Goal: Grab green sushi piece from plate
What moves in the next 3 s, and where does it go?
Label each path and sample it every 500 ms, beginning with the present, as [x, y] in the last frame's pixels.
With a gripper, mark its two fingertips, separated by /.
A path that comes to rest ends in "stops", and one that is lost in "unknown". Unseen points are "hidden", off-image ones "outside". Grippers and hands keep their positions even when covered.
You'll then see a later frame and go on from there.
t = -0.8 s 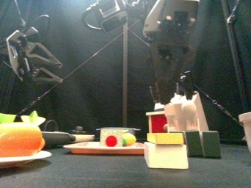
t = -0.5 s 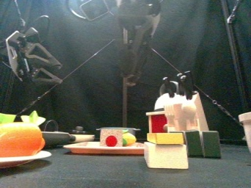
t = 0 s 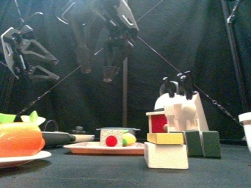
right gripper: [86, 73]/[108, 81] [90, 96]/[114, 102] [95, 119]/[121, 122] [97, 132]/[124, 133] [97, 137]/[125, 138] [99, 138]/[125, 139] [102, 135]/[125, 136]

